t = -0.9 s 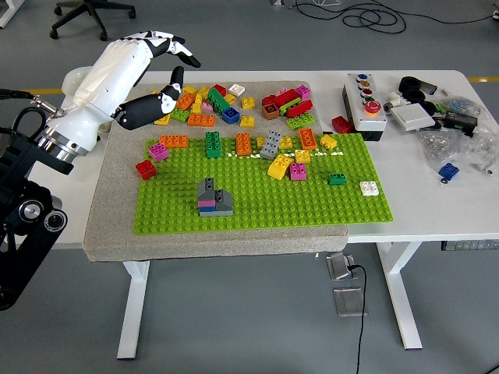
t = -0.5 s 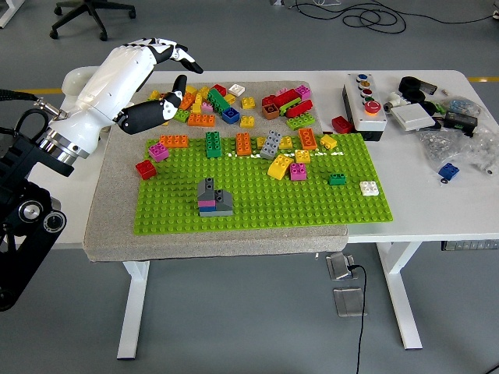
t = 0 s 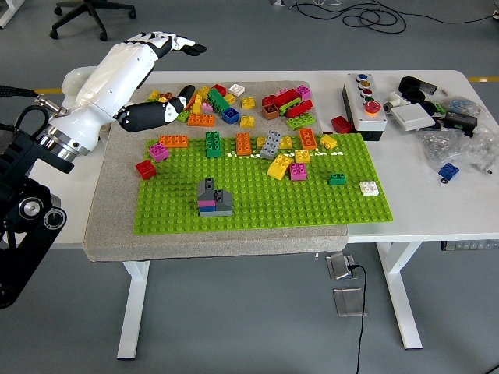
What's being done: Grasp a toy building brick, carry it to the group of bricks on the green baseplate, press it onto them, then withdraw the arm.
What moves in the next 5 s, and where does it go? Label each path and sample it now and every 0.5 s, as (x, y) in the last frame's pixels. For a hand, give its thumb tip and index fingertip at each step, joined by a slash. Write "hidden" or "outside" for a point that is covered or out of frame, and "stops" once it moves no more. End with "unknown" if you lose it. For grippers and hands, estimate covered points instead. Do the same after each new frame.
white and black five-fingered robot hand: (192, 87)/(205, 49) (193, 90)/(203, 41) (187, 90)/(185, 27) (161, 68)/(168, 28) (115, 33)/(147, 25) (89, 20)/(129, 22) (77, 23)/(113, 28) (69, 23)/(104, 26) (67, 23)/(102, 27) (67, 21)/(101, 25) (63, 23)/(97, 27)

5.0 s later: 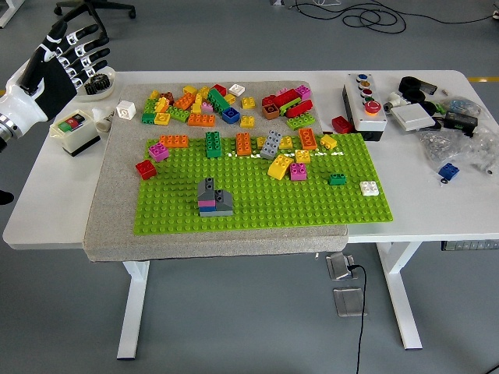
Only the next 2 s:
white and black five-fingered robot hand: (63, 23)/(97, 27) (59, 22)/(92, 28) (58, 23)/(90, 29) (54, 21)/(88, 27) (53, 19)/(87, 26)

